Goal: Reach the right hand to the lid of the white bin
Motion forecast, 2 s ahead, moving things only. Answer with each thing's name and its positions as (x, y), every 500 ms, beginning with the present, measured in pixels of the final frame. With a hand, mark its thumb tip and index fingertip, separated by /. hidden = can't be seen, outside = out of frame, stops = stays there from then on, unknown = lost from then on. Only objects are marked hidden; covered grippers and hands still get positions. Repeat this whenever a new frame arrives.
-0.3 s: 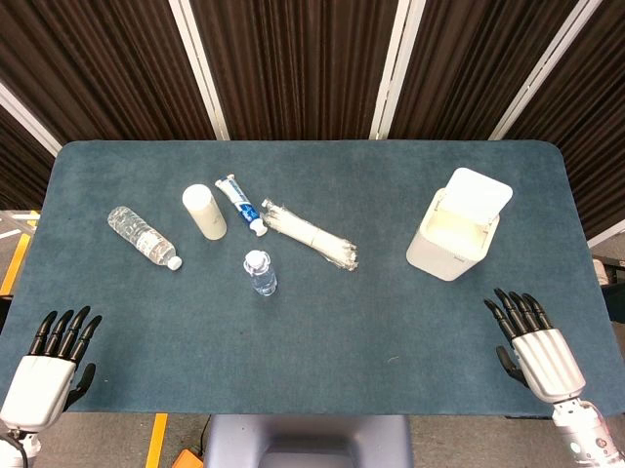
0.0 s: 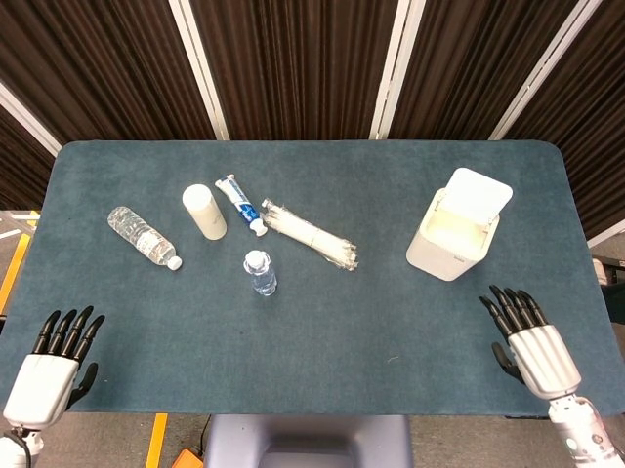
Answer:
right robot hand: (494, 343)/(481, 297) (500, 238)/(497, 191) (495, 198)/(495, 159) (485, 209)/(482, 176) (474, 242)/(465, 211)

